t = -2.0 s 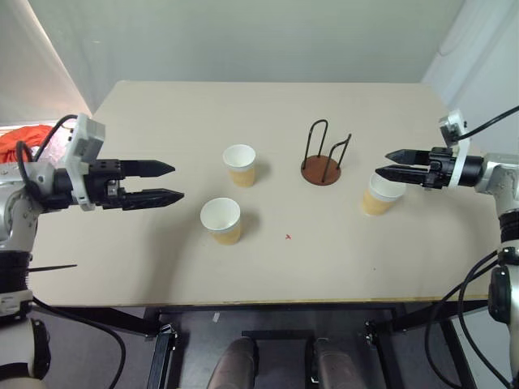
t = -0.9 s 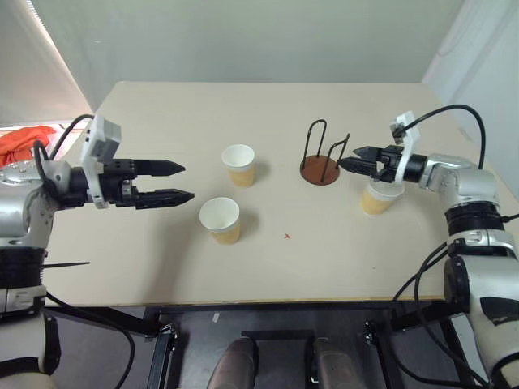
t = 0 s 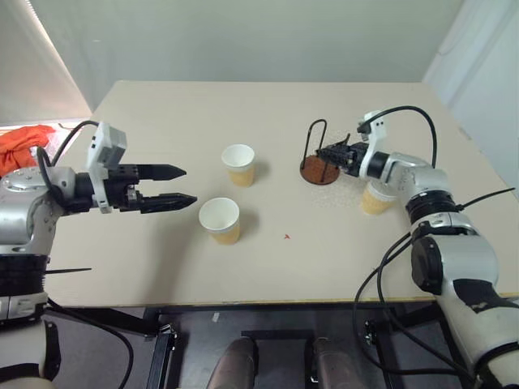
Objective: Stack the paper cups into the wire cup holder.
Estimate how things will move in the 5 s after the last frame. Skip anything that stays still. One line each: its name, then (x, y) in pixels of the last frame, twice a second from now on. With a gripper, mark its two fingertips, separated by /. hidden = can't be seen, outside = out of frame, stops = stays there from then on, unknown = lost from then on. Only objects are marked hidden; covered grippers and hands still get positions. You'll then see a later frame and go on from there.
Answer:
wire cup holder with wooden base: (323, 158) (319, 160) (304, 194) (288, 218) (289, 229) (288, 231) stops
white and yellow paper cup: (382, 193) (382, 193) (381, 193) (379, 192) (379, 192) (377, 192) (379, 192) (365, 171) (331, 158) (304, 197) (288, 221)
left gripper: (187, 173)/(197, 199) (187, 157)/(198, 186) (210, 199)/(206, 240) (213, 207)/(206, 250) (214, 199)/(208, 240) (236, 174)/(229, 219) (241, 172)/(234, 220) (231, 175)/(226, 223) (222, 175)/(219, 222) (212, 179)/(210, 226) (207, 195)/(202, 238)
right gripper: (321, 149)/(315, 153) (317, 141)/(313, 144) (303, 182)/(300, 186) (291, 206)/(290, 216) (301, 213)/(300, 243) (367, 180)/(365, 218) (381, 183)/(378, 209) (369, 171)/(363, 186) (341, 154)/(335, 174) (310, 179)/(318, 207) (284, 182)/(302, 226)

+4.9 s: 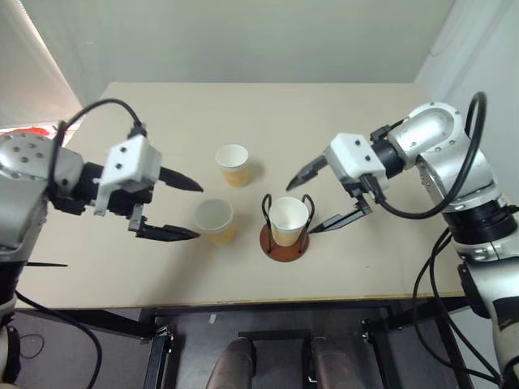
wire cup holder with wooden base: (286, 232) (286, 232) (288, 232) (295, 233) (298, 234) (302, 235) (302, 236) (301, 235) (307, 237) stops
white and yellow paper cup: (288, 221) (288, 221) (290, 221) (298, 223) (302, 224) (306, 226) (307, 226) (305, 226) (311, 229) stops
white and yellow paper cup: (216, 222) (216, 222) (219, 222) (234, 146) (285, 170) (304, 187) (308, 214) (307, 220) (313, 222) stops
white and yellow paper cup: (233, 166) (233, 166) (236, 165) (244, 165) (247, 166) (251, 167) (252, 167) (250, 167) (256, 168) (257, 166) (257, 140)
left gripper: (204, 190)/(200, 235) (220, 212)/(210, 248) (219, 229)/(221, 237) (221, 147)/(234, 163) (275, 172)/(279, 188) (294, 190)/(296, 205) (308, 197)/(291, 215) (264, 143)/(258, 169) (255, 150)/(257, 173) (259, 164)/(260, 182) (254, 141)/(259, 154)
right gripper: (286, 190)/(308, 233) (273, 154)/(275, 198) (288, 150)/(284, 192) (365, 220)/(362, 259) (376, 216)/(366, 255) (384, 218)/(368, 257) (385, 218)/(367, 256) (380, 208)/(363, 246) (379, 206)/(363, 244) (385, 210)/(368, 248) (389, 212)/(372, 251)

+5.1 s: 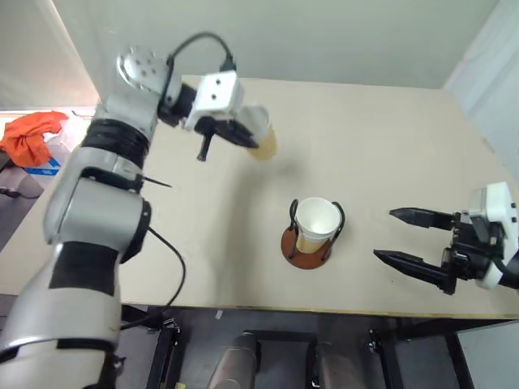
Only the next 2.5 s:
wire cup holder with wooden base: (309, 237) (307, 237) (307, 236) (305, 238) (297, 238) (295, 235)
white and yellow paper cup: (313, 229) (312, 229) (311, 228) (310, 229) (301, 229) (298, 226)
white and yellow paper cup: (315, 223) (314, 223) (313, 222) (312, 224) (302, 223) (298, 220)
white and yellow paper cup: (257, 133) (312, 187) (314, 203) (313, 217) (302, 217) (299, 215)
left gripper: (253, 135)/(259, 147) (298, 189)/(301, 205) (308, 200)/(304, 214) (303, 183)/(285, 204) (204, 157)/(202, 181) (126, 194)/(134, 212)
right gripper: (389, 212)/(373, 251) (406, 223)/(391, 264) (409, 227)/(389, 267) (400, 216)/(383, 255) (373, 189)/(371, 224) (377, 182)/(377, 211)

